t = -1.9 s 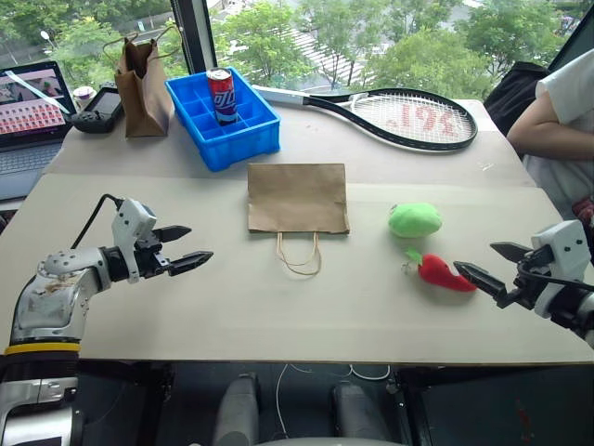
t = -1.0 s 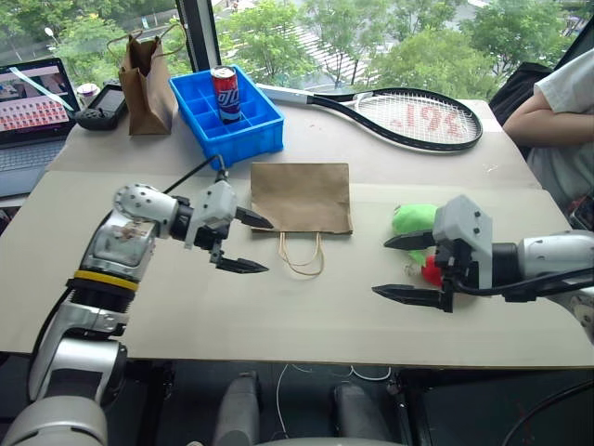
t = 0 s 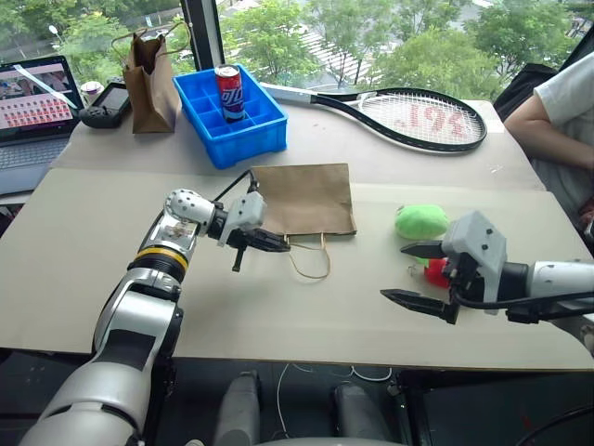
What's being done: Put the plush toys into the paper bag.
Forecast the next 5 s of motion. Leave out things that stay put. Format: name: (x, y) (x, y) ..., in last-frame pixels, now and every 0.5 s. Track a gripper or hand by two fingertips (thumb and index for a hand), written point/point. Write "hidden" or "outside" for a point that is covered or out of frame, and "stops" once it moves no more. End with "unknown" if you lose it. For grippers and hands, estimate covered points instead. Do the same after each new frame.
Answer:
brown paper bag: (304, 203) (316, 216) (317, 221) (315, 218) (312, 214) (313, 212) (323, 229) (331, 232) (336, 242) (309, 230) (315, 226)
water bottle with red cap: (590, 225) hidden hidden hidden hidden hidden hidden hidden hidden (589, 199) hidden
left gripper: (290, 245)/(290, 249) (312, 209)/(312, 214) (325, 208)/(325, 213) (328, 170)/(328, 175) (332, 132)/(331, 137) (341, 132)/(340, 137) (358, 150)/(357, 153) (376, 184)/(375, 188) (386, 179)/(385, 183) (371, 188)/(370, 191) (361, 218)/(360, 222)
right gripper: (400, 250)/(380, 292) (367, 256)/(353, 274) (329, 242)/(326, 245) (326, 236)/(317, 243) (323, 230)/(308, 241) (334, 227)/(318, 237) (383, 195)/(356, 219) (422, 212)/(387, 224) (390, 259)/(367, 283) (329, 239)/(310, 256) (352, 249)/(327, 266)

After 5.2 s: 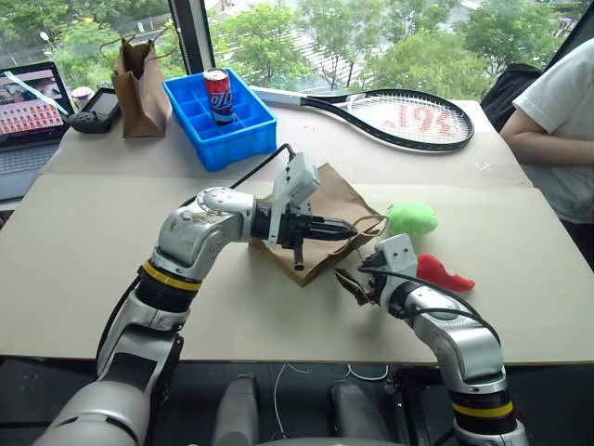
brown paper bag: (317, 224) (315, 222) (311, 220) (310, 216) (306, 214) (304, 216) (282, 225) (282, 240) (304, 230) (313, 218) (305, 214)
green round plush toy: (415, 220) (415, 220) (415, 220) (407, 224) (417, 207) (345, 241) (324, 244) hidden hidden hidden hidden
water bottle with red cap: hidden hidden hidden hidden (586, 172) (543, 36) (457, 70) (445, 97) (430, 103) stops
left gripper: (357, 230)/(356, 234) (359, 223)/(358, 226) (358, 212)/(357, 216) (347, 199)/(346, 202) (346, 190)/(345, 194) (354, 188)/(353, 192) (359, 186)/(358, 190) (365, 180)/(364, 183) (393, 166)/(392, 170) (380, 169)/(379, 173) (355, 173)/(355, 177)
right gripper: (361, 253)/(334, 270) (403, 231)/(370, 251) (448, 208)/(408, 233) (420, 213)/(395, 226) (422, 206)/(417, 211) (344, 238)/(339, 242) (312, 241)/(307, 245) (312, 240)/(308, 245) (327, 235)/(321, 240) (310, 234)/(305, 238) (310, 231)/(297, 243)
human hand: outside outside outside outside outside outside (466, 44)/(460, 41) (448, 74)/(445, 70) (437, 78)/(433, 70) (503, 114)/(504, 115) outside

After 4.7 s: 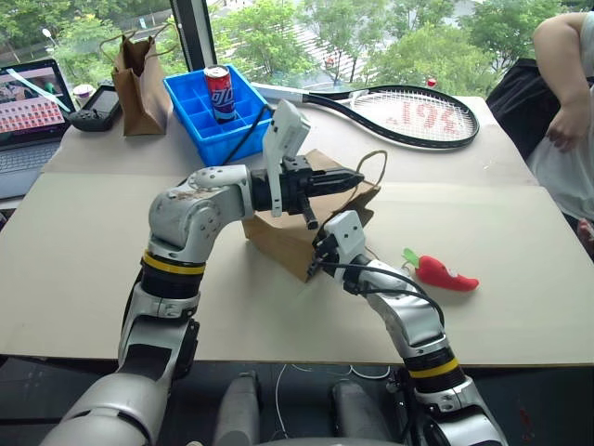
brown paper bag: (311, 215) (301, 213) (299, 212) (299, 211) (296, 211) (299, 212) (300, 216) (296, 221) (291, 227) (295, 221) (316, 204)
red chili plush toy: (442, 272) (442, 272) (442, 272) (438, 273) (425, 249) (380, 238) (335, 230) (322, 226) (321, 231) (317, 233) hidden
left gripper: (364, 176)/(363, 179) (350, 171)/(349, 175) (343, 174)/(342, 177) (342, 179)/(341, 183) (340, 177)/(339, 181) (341, 171)/(340, 174) (350, 173)/(349, 176) (354, 176)/(353, 180) (352, 177)/(351, 181) (341, 162)/(340, 166) (315, 127)/(314, 130)
right gripper: (302, 232)/(296, 237) (315, 230)/(298, 248) (378, 229)/(350, 251) (444, 254)/(413, 275) (444, 260)/(429, 271) (399, 256)/(393, 262) (350, 239)/(345, 244) (347, 232)/(344, 236) (372, 243)/(369, 246) (375, 239)/(372, 242) (360, 163)/(357, 166)

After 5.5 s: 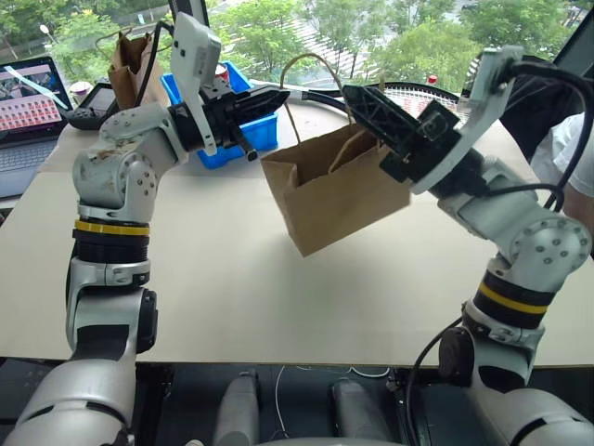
brown paper bag: (337, 186) (327, 216) (328, 216) (331, 216) (332, 217) (332, 218) (334, 223) (339, 245) (343, 264) (340, 267) (338, 267)
left gripper: (290, 91)/(289, 95) (295, 122)/(294, 125) (279, 136)/(296, 154) (243, 173)/(259, 208) (265, 188)/(280, 219) (286, 203)/(300, 229) (302, 215)/(310, 231) (301, 220)/(305, 230) (296, 223)/(299, 232) (259, 222)/(265, 249) (204, 240)/(221, 268)
right gripper: (345, 86)/(343, 90) (352, 114)/(348, 118) (363, 181)/(360, 185) (422, 204)/(403, 226) (383, 211)/(369, 225) (343, 217)/(336, 224) (333, 226)/(329, 229) (395, 246)/(392, 249) (446, 262)/(444, 265) (450, 263)/(447, 266) (469, 260)/(446, 274)

